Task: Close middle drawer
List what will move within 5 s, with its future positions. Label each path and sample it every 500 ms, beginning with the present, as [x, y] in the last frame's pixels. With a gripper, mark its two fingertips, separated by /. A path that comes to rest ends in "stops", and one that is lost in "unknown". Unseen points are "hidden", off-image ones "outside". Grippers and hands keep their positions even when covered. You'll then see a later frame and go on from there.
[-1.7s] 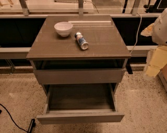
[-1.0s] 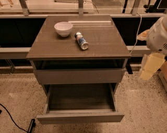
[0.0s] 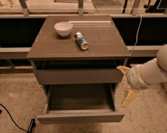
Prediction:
grey wooden drawer: [80, 104] [80, 104] [80, 104] [80, 104] [80, 104] [80, 104] [80, 104] [80, 103] [80, 100] [80, 98] [80, 97]
robot gripper: [117, 68]/[123, 107] [107, 73]/[116, 111] [100, 80]/[108, 116] [93, 87]/[101, 120] [86, 94]/[93, 125] [84, 101]/[90, 131] [83, 106]/[86, 127] [83, 109]/[83, 119] [81, 105]/[82, 114] [80, 102]/[81, 108] [79, 98]/[80, 109]

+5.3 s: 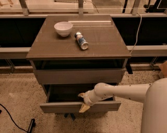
grey wooden drawer: [80, 97] [80, 97] [80, 97] [80, 97] [80, 97] [80, 97] [80, 97] [80, 96] [80, 94] [80, 92] [80, 91]
robot gripper: [78, 96]/[80, 112] [78, 92]/[81, 117] [78, 96]/[80, 116] [79, 108]/[80, 115] [88, 116]/[88, 118] [88, 117]/[89, 119] [89, 118]/[89, 119] [85, 116]/[85, 117] [83, 112]/[83, 114] [81, 106]/[81, 108] [80, 104]/[80, 105]

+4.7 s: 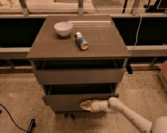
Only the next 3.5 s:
grey wooden drawer: [80, 92] [80, 91] [80, 90] [80, 90] stops
robot gripper: [80, 104]/[80, 106] [80, 104]/[80, 105] [80, 103]/[80, 104] [80, 101]/[80, 102] [80, 99]/[81, 100] [81, 99]/[81, 100] [81, 103]/[81, 105] [82, 108]/[83, 109]

